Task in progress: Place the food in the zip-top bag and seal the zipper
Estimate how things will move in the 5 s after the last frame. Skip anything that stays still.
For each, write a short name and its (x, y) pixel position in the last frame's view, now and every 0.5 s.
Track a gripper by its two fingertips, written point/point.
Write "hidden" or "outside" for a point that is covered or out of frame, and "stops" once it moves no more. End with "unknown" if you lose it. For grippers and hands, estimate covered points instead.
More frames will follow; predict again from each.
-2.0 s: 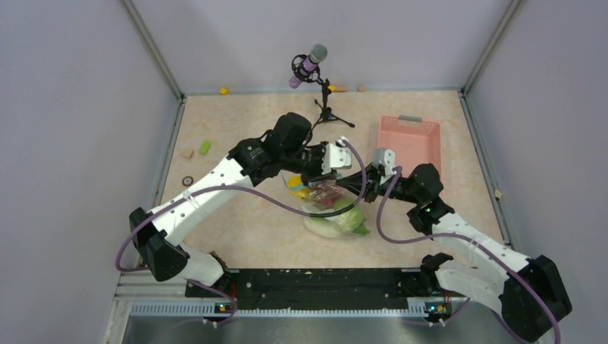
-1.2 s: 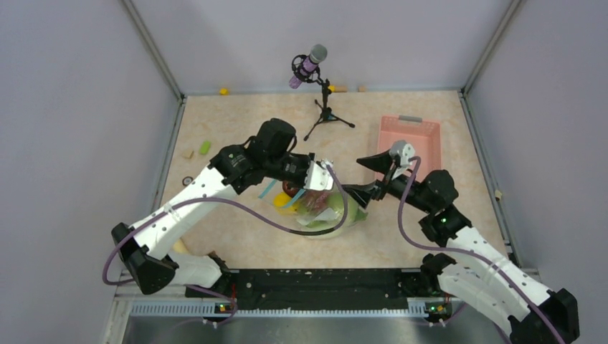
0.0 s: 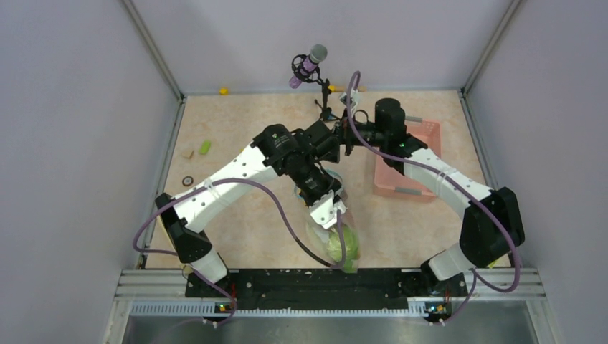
clear zip-top bag with blue zipper: (331, 220) (335, 225) (335, 228) (336, 223) (336, 207) (337, 191) (341, 185) (346, 183) stops
yellow toy pear: (306, 195) hidden (330, 190) hidden hidden (347, 168) (348, 167) stops
dark red toy fruit: hidden (343, 195) (341, 198) (339, 198) (337, 192) (335, 185) (345, 184) (351, 184) (353, 184) (353, 179) (347, 178)
green toy lettuce: (343, 246) (338, 256) (336, 258) (334, 252) (332, 236) (330, 219) (325, 216) (328, 210) stops
robot's left gripper: (337, 210)/(335, 211) (337, 222)/(335, 222) (333, 224)/(332, 225) (332, 223)/(331, 224) (327, 223)/(326, 224) (325, 215)/(324, 216) (346, 175)/(337, 208) (327, 161)/(343, 193) (328, 186)/(349, 211) (325, 178)/(344, 190) (304, 179)/(319, 188)
robot's right gripper: (310, 154)/(319, 141) (313, 167)/(323, 150) (320, 181)/(327, 163) (323, 191)/(326, 177) (333, 169)/(333, 168) (357, 148)/(357, 148) (364, 145)/(364, 145) (373, 145)/(374, 145) stops

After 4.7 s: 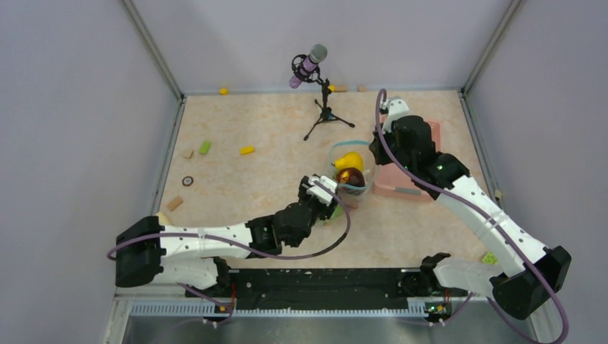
yellow toy pear: (349, 163) (347, 164) (346, 164) (349, 173) (351, 178) (354, 179) (359, 182) (360, 181) (359, 181) stops
dark red toy fruit: (351, 179) (343, 178) (336, 178) (332, 182) (330, 183) (334, 183) (338, 185) (339, 185) (336, 184) stops
green toy lettuce: (332, 208) (329, 207) (326, 205) (321, 203) (317, 200) (317, 198) (318, 198) (320, 198) (315, 193) (310, 188) (309, 189)
white toy garlic: hidden hidden (360, 181) (357, 191) (351, 200) (350, 202) (353, 201) (353, 201) (348, 201) (343, 202) (343, 203)
robot's left gripper: (321, 180)/(337, 190) (300, 175)/(316, 184) (311, 181)/(321, 189) (315, 187)/(316, 188) (315, 188)/(315, 188) (319, 181)/(319, 181) (322, 182)/(323, 182) (316, 176)/(324, 185) (296, 167)/(310, 179) (305, 171)/(311, 181) (311, 171)/(313, 176)
robot's right gripper: (371, 146)/(372, 145) (369, 145)/(369, 145) (368, 146)/(369, 145) (367, 146)/(373, 143) (338, 173)/(340, 146) (324, 192)/(317, 168) (320, 183)/(319, 178) (322, 179)/(322, 179) (316, 172)/(316, 171) stops

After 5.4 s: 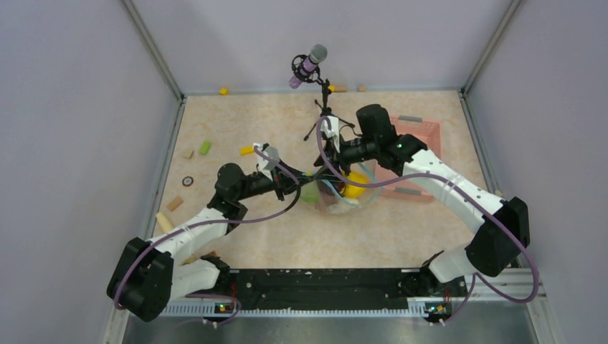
clear zip-top bag with blue zipper: (340, 188) (340, 189) (340, 190) (340, 190) (334, 191) (323, 191) (320, 189) (317, 187) (314, 184) stops
yellow toy pear: (354, 185) (353, 186) (352, 186) (353, 186) (350, 185) (348, 181) (343, 179) (338, 177) (333, 172) (329, 169) (327, 167)
dark red toy fruit: (331, 185) (331, 185) (332, 187) (333, 187) (326, 185) (319, 182) (314, 177) (311, 174) (305, 172) (301, 170) (300, 169)
green toy lettuce: (310, 193) (310, 194) (310, 193) (310, 193) (305, 194) (301, 193) (300, 193) (299, 195) (294, 192) stops
white toy garlic: (343, 204) (340, 205) (338, 206) (338, 206) (334, 205) (332, 203) (331, 200) (330, 199) (326, 194) (324, 190) (324, 189)
robot's left gripper: (313, 177)/(313, 177) (314, 179)/(314, 179) (313, 177)/(313, 177) (313, 178)/(313, 178) (305, 176)/(305, 176) (295, 172)/(295, 172) (289, 169)/(289, 169) (284, 165)/(284, 165) (276, 160)/(276, 160) stops
robot's right gripper: (313, 177)/(313, 166) (309, 177)/(308, 162) (306, 180)/(305, 172) (306, 177)/(306, 176) (308, 174)/(308, 174) (316, 171)/(316, 170) (321, 165)/(321, 165) (332, 161)/(332, 160) (344, 156)/(345, 155) (354, 154)/(355, 153) (356, 153)/(356, 152)

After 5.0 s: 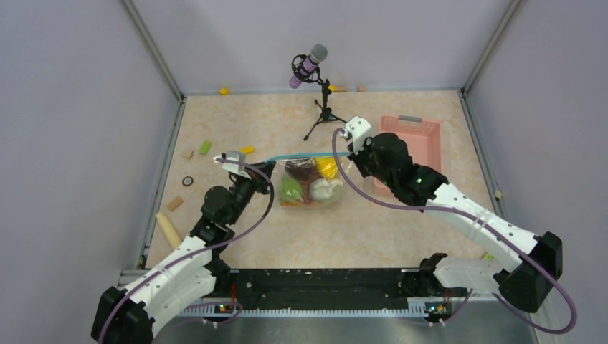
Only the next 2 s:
clear zip-top bag with blue zipper: (312, 181) (317, 178) (325, 171) (321, 152) (325, 150)
yellow toy pear: (327, 167) (332, 163) (339, 153) (347, 142) (352, 146)
dark red toy fruit: (300, 169) (306, 165) (314, 158) (323, 130) (327, 130)
green toy lettuce: (292, 190) (298, 188) (308, 183) (332, 158) (333, 161)
white toy garlic: (324, 189) (330, 185) (341, 176) (337, 138) (340, 141)
orange toy food: (295, 201) (303, 199) (315, 196) (307, 153) (308, 155)
robot's left gripper: (272, 160)/(272, 160) (261, 158)/(280, 161) (248, 156)/(273, 155) (238, 158)/(264, 153) (229, 156)/(255, 147)
robot's right gripper: (356, 153)/(356, 152) (361, 157)/(362, 156) (361, 141)/(362, 141) (357, 133)/(378, 124) (402, 114)/(432, 120)

